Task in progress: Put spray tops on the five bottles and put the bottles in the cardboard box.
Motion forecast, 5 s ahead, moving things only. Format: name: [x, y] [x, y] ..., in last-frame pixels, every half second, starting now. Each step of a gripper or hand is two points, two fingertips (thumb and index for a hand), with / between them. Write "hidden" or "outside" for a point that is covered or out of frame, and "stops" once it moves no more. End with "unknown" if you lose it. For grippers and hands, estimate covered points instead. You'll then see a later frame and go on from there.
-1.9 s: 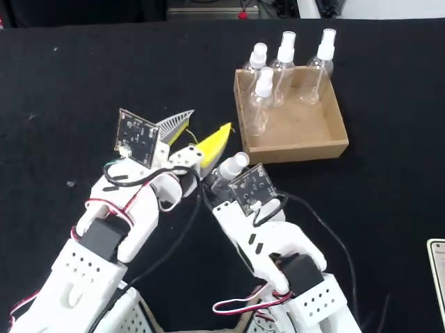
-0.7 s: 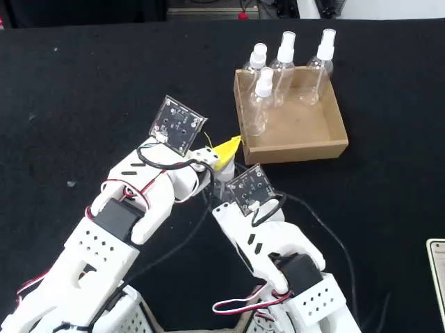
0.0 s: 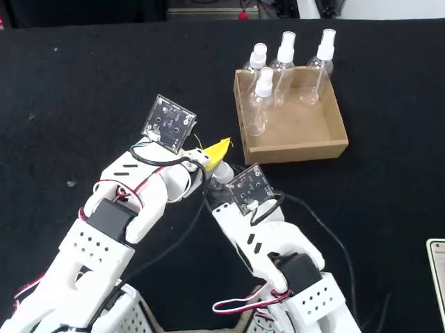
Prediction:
clear spray bottle: [218, 184] [228, 183] [290, 177] [350, 174] [368, 157] [356, 116] [336, 86] [315, 90] [304, 92] stops
left gripper: [193, 125]/[230, 138] [175, 113]/[211, 125] [156, 130]/[191, 137] [154, 147]/[187, 151] [158, 150]/[189, 154] [165, 155]/[195, 160] [170, 158]/[200, 164] stops
right gripper: [205, 186]/[232, 169] [213, 188]/[239, 174] [272, 184]/[299, 177] [331, 180]/[358, 180] [350, 162]/[376, 165] [339, 120]/[365, 122] [320, 89]/[345, 90] [300, 96]/[324, 96] [290, 99]/[313, 99] stops

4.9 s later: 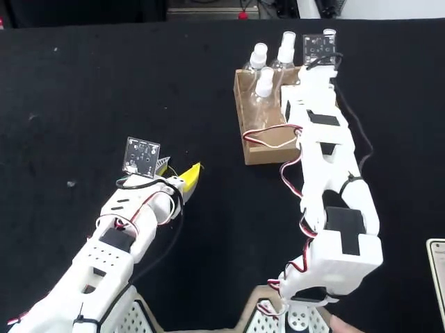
left gripper: [170, 157]/[200, 163] [170, 157]/[200, 163] [170, 157]/[200, 163] [170, 157]/[200, 163] [170, 157]/[200, 163] [170, 157]/[200, 163] [164, 160]/[181, 162] [156, 164]/[162, 164] [141, 174]/[146, 173] [125, 184]/[130, 182] [109, 199]/[113, 199]
right gripper: [289, 99]/[313, 99] [288, 100]/[316, 98] [287, 101]/[318, 98] [284, 101]/[322, 96] [285, 101]/[323, 95] [293, 105]/[330, 98] [295, 145]/[330, 139] [297, 180]/[328, 174] [293, 194]/[315, 190] [289, 208]/[302, 205] [308, 207]/[314, 206]
human hand: [331, 317]/[334, 331] [338, 316]/[338, 331] [344, 315]/[341, 330] [346, 314]/[344, 330] [374, 325]/[371, 332] outside outside outside outside outside outside

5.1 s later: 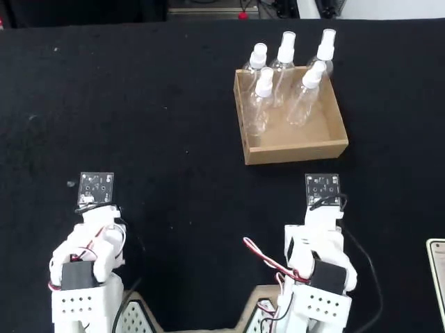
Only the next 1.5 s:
left gripper: [106, 203]/[110, 203] [107, 203]/[111, 203] [116, 204]/[120, 204] [119, 203]/[123, 203]

